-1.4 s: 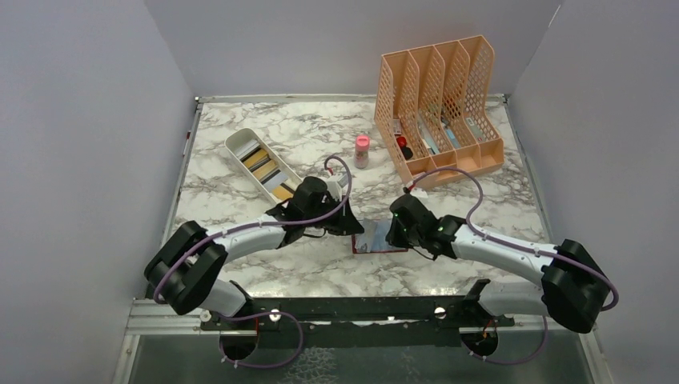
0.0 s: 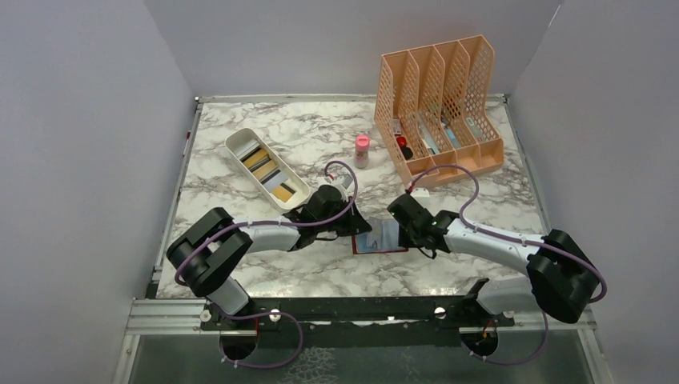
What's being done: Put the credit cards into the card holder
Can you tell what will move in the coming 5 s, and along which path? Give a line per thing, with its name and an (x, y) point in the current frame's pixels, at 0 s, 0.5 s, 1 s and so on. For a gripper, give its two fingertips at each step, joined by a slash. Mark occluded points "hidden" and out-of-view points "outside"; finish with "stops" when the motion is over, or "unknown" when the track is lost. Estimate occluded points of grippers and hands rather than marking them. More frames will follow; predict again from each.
light grey credit card: (373, 233) (375, 233) (377, 233) (379, 233) (380, 233) (381, 233) (384, 233) (387, 234) stops

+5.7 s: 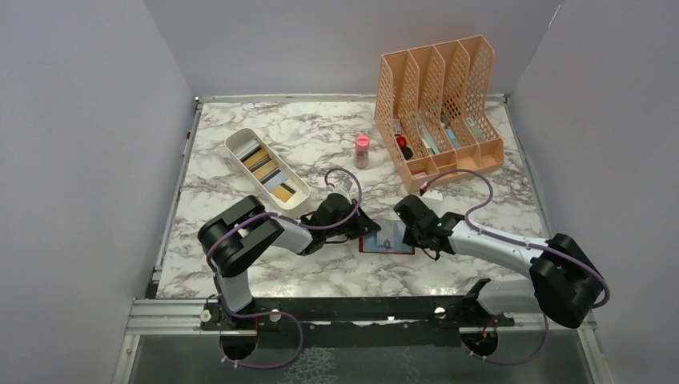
robot's left gripper: (380, 227)/(380, 227) (382, 231)/(382, 231) (383, 231)/(383, 231) (386, 230)/(391, 229) (383, 229)/(389, 228) (391, 230)/(397, 229) (393, 232)/(400, 232) (386, 218)/(394, 219) (340, 156)/(354, 162) (259, 133)/(270, 140) (249, 140)/(256, 147)
robot's right gripper: (407, 237)/(412, 238) (409, 238)/(414, 239) (408, 238)/(414, 239) (412, 234)/(418, 235) (423, 237)/(428, 239) (419, 237)/(425, 239) (417, 235)/(422, 238) (416, 225)/(424, 228) (407, 221)/(417, 222) stops

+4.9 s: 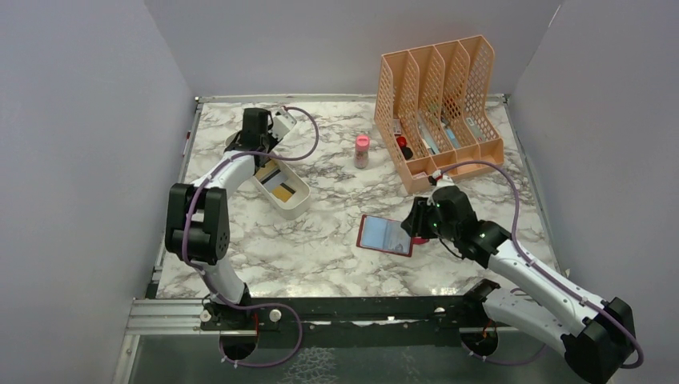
robot's left gripper: (249, 140)/(256, 146) (248, 143)/(255, 150) (244, 143)/(251, 151) (244, 141)/(249, 147) (245, 137)/(248, 141) (246, 140)/(249, 143) (244, 136)/(250, 143) (246, 142)/(247, 142) (246, 143)/(246, 143) (247, 141)/(247, 141) (249, 134)/(249, 134)

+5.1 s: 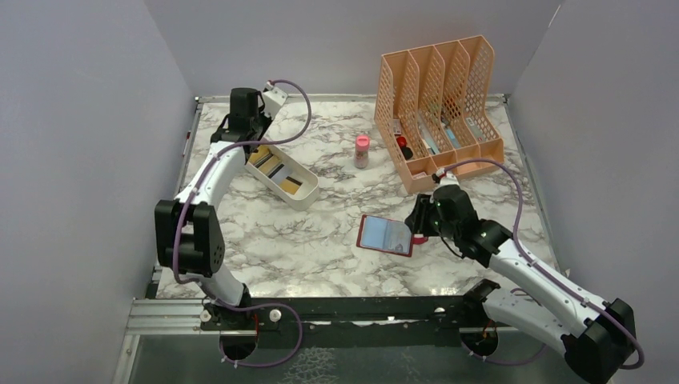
red card holder with clear sleeves: (385, 236) (385, 236) (385, 236) (385, 236) (385, 236) (385, 236) (380, 239) (376, 243) stops
grey card with black stripe: hidden (290, 132) (312, 175) (316, 196) (316, 203) (316, 206) (330, 215) (350, 229) (367, 239) (376, 241) (373, 241)
robot's left gripper: (251, 127)/(251, 127) (279, 125)/(279, 125) (307, 175)/(307, 175) (309, 195)/(309, 195) (308, 201)/(308, 201) (308, 203)/(308, 203) (317, 206)/(317, 206) (344, 223)/(344, 223) (361, 235)/(361, 235) (380, 236)/(380, 236) (373, 237)/(373, 237)
robot's right gripper: (407, 220)/(417, 220) (398, 228)/(406, 229) (385, 234)/(394, 235) (370, 232)/(384, 233) (366, 233)/(380, 234) (371, 233)/(375, 233) (373, 233)/(373, 233) (372, 239)/(372, 239) (373, 241)/(376, 241) (383, 236)/(389, 237) (391, 246)/(391, 246)

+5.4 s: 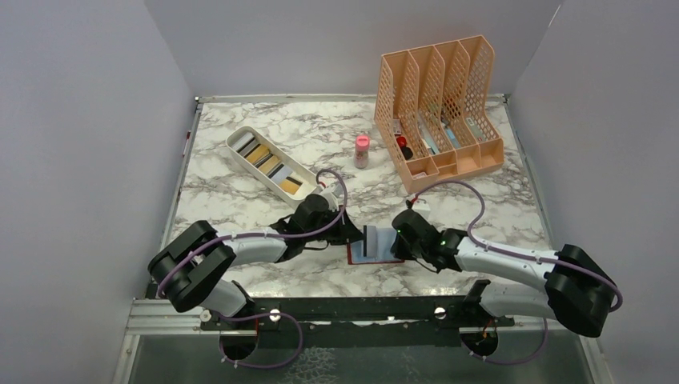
grey card with black stripe: (370, 241) (370, 240) (371, 241) (374, 242) (377, 243) (381, 244) stops
robot's left gripper: (365, 236)/(365, 236) (365, 234)/(365, 234) (364, 237)/(364, 237) (364, 239)/(364, 239) (364, 242)/(364, 242) (371, 240)/(371, 240) (370, 239)/(374, 239) (377, 240)/(381, 240) (373, 238)/(378, 237) (363, 235)/(364, 235) (368, 240)/(368, 240)
robot's right gripper: (393, 249)/(393, 249) (394, 249)/(394, 249) (395, 249)/(395, 249) (395, 249)/(395, 249) (396, 250)/(396, 250) (395, 249)/(398, 250) (399, 242)/(406, 243) (396, 245)/(402, 246) (402, 246)/(405, 247) stops

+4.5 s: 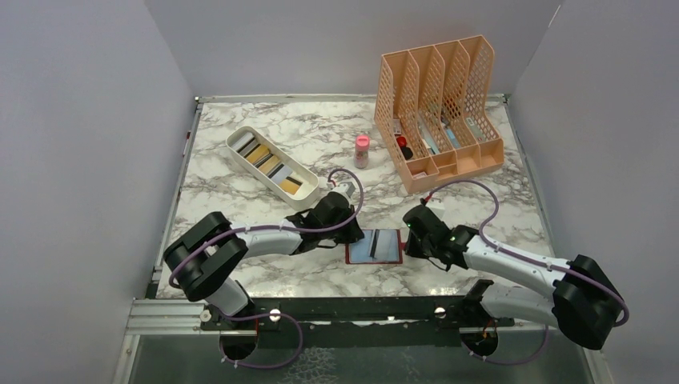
red card holder with clear sleeves: (373, 246) (373, 246) (376, 247) (377, 246) (379, 244) (381, 242) (383, 241) (385, 239) (387, 237) stops
robot's left gripper: (363, 235)/(363, 235) (368, 240)/(368, 240) (372, 245)/(372, 245) (383, 251)/(383, 251) (378, 246)/(379, 246) (350, 247)/(365, 251) (349, 249)/(367, 252) (359, 249)/(376, 251) (371, 242)/(387, 243) (375, 236)/(390, 238) (376, 235)/(390, 236)
robot's right gripper: (406, 248)/(408, 248) (406, 249)/(408, 249) (405, 248)/(408, 249) (403, 248)/(405, 249) (403, 247)/(408, 248) (408, 235)/(416, 237) (412, 240)/(419, 241) (410, 246)/(413, 246) (404, 245)/(406, 245) stops

